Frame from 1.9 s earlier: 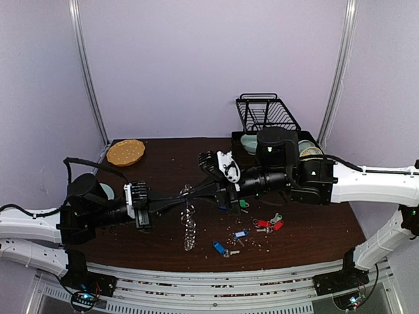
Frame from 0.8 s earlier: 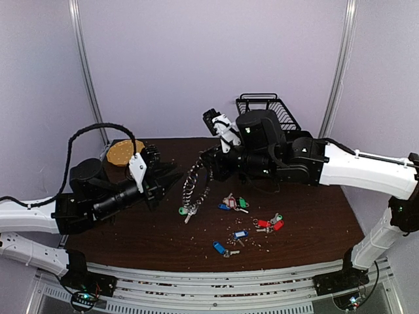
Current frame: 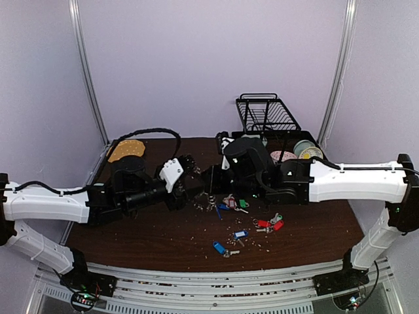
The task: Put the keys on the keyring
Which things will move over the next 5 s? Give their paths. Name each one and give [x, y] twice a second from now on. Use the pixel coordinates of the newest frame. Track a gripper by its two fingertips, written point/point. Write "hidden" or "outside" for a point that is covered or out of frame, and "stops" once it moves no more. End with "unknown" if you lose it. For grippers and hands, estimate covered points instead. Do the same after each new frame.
large metal keyring disc: [202, 188] [194, 190] [193, 191] [194, 189] [192, 189] [188, 191] [188, 194] [188, 191] [187, 189] [190, 196] [196, 208]
key with green tag: hidden hidden hidden [215, 204] [210, 206] [201, 211] [190, 220] [198, 219] [207, 213] [211, 214] [214, 236]
key with blue tag: [217, 211] [200, 203] hidden hidden hidden [178, 208] hidden hidden hidden [172, 208] hidden
left gripper: [198, 178]/[204, 188] [197, 178]/[201, 191] [199, 171]/[202, 179] [199, 169]/[202, 173] [199, 169]/[201, 172] [198, 167]/[200, 170] [198, 167]/[200, 170] [198, 167]/[200, 170] [197, 168]/[199, 171] [197, 178]/[198, 181] [196, 191]/[196, 195]
right gripper: [200, 173]/[201, 177] [195, 171]/[196, 175] [194, 171]/[195, 174] [193, 169]/[195, 173] [193, 168]/[194, 172] [193, 168]/[194, 172] [192, 169]/[194, 172] [192, 169]/[193, 173] [191, 170]/[193, 174] [193, 160]/[194, 164] [202, 167]/[203, 176]

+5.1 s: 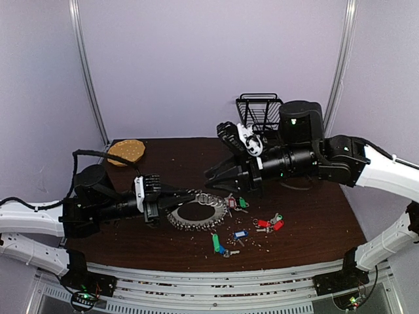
key with green tag: [215, 242] [208, 244] [202, 238] [204, 235] [202, 238] [214, 241] [212, 241] [205, 241] [199, 239] [197, 234] [199, 232]
key with blue tag: hidden hidden hidden hidden hidden hidden hidden hidden [192, 240] [202, 233] [213, 227]
left gripper: [195, 194]/[195, 198] [195, 198]/[195, 202] [195, 199]/[195, 203] [195, 198]/[195, 202] [195, 198]/[195, 202] [194, 198]/[194, 201] [192, 195]/[192, 200] [186, 184]/[187, 196] [183, 178]/[184, 192] [189, 182]/[190, 189] [191, 182]/[192, 187]
right gripper: [205, 173]/[206, 184] [198, 183]/[199, 194] [192, 190]/[194, 200] [191, 193]/[193, 199] [190, 194]/[192, 198] [188, 194]/[190, 198] [188, 191]/[190, 195] [189, 185]/[191, 189] [190, 181]/[192, 185] stops

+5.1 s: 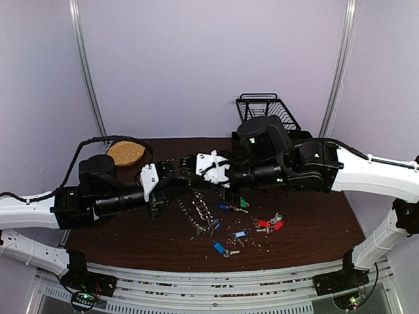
large metal keyring disc: [195, 206] [190, 218] [185, 230] [178, 222] [173, 206] [174, 207] [173, 204] [180, 213] [190, 213] [193, 212] [195, 211]
key with green tag: [199, 232] [194, 250] [189, 268] [185, 255] [174, 239] [181, 243] [185, 231] [190, 240] [201, 244] [200, 242] [204, 240]
key with blue tag: [215, 226] [204, 244] [194, 261] [190, 252] [189, 230] [194, 226] [190, 227] [191, 240] [200, 240] [202, 239] [208, 238]
key with blue white-label tag: [240, 236] [240, 236] [240, 236] [240, 236] hidden hidden hidden [234, 208] [212, 215] [202, 209] [200, 205]
left gripper: [191, 182]/[192, 186] [187, 196]/[187, 200] [183, 210]/[183, 214] [176, 203]/[176, 206] [171, 188]/[171, 191] [169, 186]/[170, 190] [170, 188]/[171, 191] [178, 196]/[178, 200] [187, 197]/[187, 201] [192, 197]/[192, 201] [192, 196]/[193, 200]
right gripper: [190, 181]/[191, 185] [203, 183]/[204, 193] [215, 185]/[216, 201] [232, 207]/[238, 218] [230, 235]/[238, 242] [231, 243]/[238, 243] [233, 236]/[236, 237] [231, 198]/[232, 202] [208, 204]/[209, 207] [198, 198]/[199, 201] [195, 196]/[196, 198]

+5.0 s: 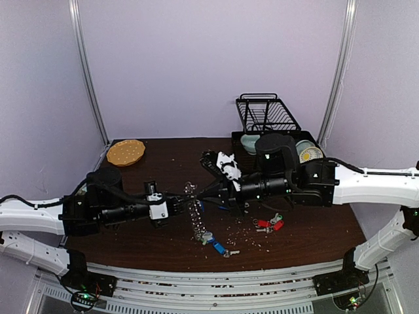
large metal keyring disc: [195, 211] [195, 211] [192, 211] [188, 206] [189, 203] [191, 202] [194, 202] [196, 201] [199, 200] stops
key with green tag: [204, 240] [205, 243] [191, 242] [190, 237] [198, 236] [187, 236] [190, 237] [195, 235] [204, 232] [199, 229] [209, 229]
key with blue tag: [208, 238] [209, 238] [205, 240] [206, 234] [208, 231] [209, 230] [211, 230] [208, 231] [208, 231] [210, 228] [220, 223]
key with blue white-label tag: [200, 205] [201, 205] [199, 205] [196, 196] [196, 194] [199, 195] [202, 194] [206, 194] stops
left gripper: [192, 196]/[193, 200] [192, 195]/[193, 199] [189, 197]/[190, 200] [188, 188]/[189, 191] [188, 184]/[189, 186] [188, 181]/[189, 186] [187, 174]/[191, 186] [192, 172]/[194, 184] [195, 175]/[196, 182] stops
right gripper: [195, 196]/[196, 198] [196, 194]/[197, 196] [194, 195]/[195, 197] [197, 186]/[197, 195] [198, 168]/[197, 182] [193, 167]/[192, 179] [194, 174]/[195, 181] stops

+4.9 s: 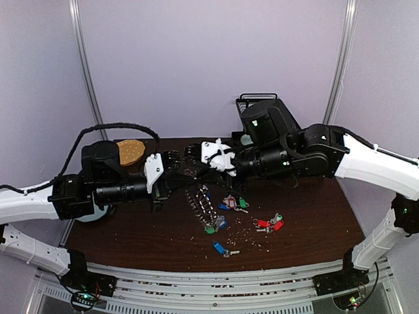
large metal keyring disc: [200, 198] [195, 198] [191, 198] [191, 194] [194, 194] [195, 194] [191, 196] [187, 192] [199, 194] [195, 191] [187, 192]
key with green tag: [209, 229] [203, 231] [187, 231] [192, 230] [204, 228] [202, 228] [189, 232] [183, 226] [213, 231] [208, 224] [182, 224]
key with blue tag: [221, 222] [212, 224] [203, 227] [205, 224] [214, 221] [215, 220] [204, 227] [202, 225] [216, 222] [211, 222] [196, 226]
key with blue white-label tag: [206, 192] [201, 190] [198, 190] [196, 184] [198, 183] [197, 182] [195, 181] [195, 179] [199, 182] stops
left gripper: [196, 177]/[196, 181] [192, 178]/[193, 181] [189, 177]/[190, 181] [189, 173]/[189, 176] [190, 173]/[190, 176] [190, 173]/[191, 176] [191, 173]/[192, 176] [191, 170]/[192, 173] stops
right gripper: [196, 176]/[197, 180] [197, 174]/[196, 179] [194, 175]/[195, 179] [195, 173]/[196, 176] [208, 161]/[207, 169] [200, 165]/[199, 173] [195, 172]/[195, 176] [194, 171]/[195, 176] [202, 167]/[201, 178] [202, 152]/[201, 166] [189, 165]/[191, 171]

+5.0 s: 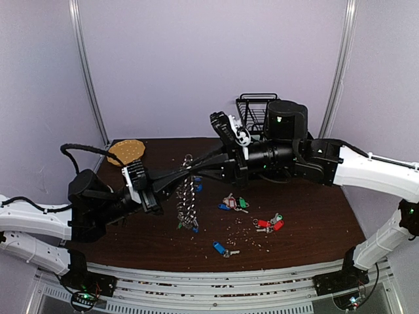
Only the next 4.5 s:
large metal keyring disc: [187, 192] [191, 194] [209, 185] [209, 194] [206, 194] [206, 201] [207, 201] [200, 200] [206, 200] [204, 195]
key with green tag: [180, 224] [185, 231] [214, 218] [214, 225] [207, 225] [204, 241] [207, 239] [195, 226] [218, 231] [215, 227]
key with blue tag: [194, 226] [205, 228] [223, 211] [220, 222] [219, 220] [220, 229] [216, 231] [217, 225] [225, 227] [226, 221]
key with blue white-label tag: [198, 184] [200, 183] [217, 179] [216, 183] [216, 186] [215, 187] [213, 186] [209, 185] [206, 185] [207, 181]
left gripper: [189, 169]/[190, 173] [191, 171]/[191, 174] [189, 158]/[195, 169] [198, 167]/[201, 177] [204, 173]/[205, 178] [205, 174]/[206, 178] [205, 175]/[206, 179] [202, 181]/[203, 184] [202, 179]/[202, 183] [199, 173]/[199, 176]
right gripper: [188, 166]/[190, 172] [189, 167]/[191, 172] [206, 165]/[207, 169] [205, 169]/[206, 173] [204, 172]/[205, 176] [204, 172]/[205, 176] [204, 172]/[205, 176] [212, 166]/[209, 178] [204, 175]/[205, 179] [210, 172]/[209, 179]

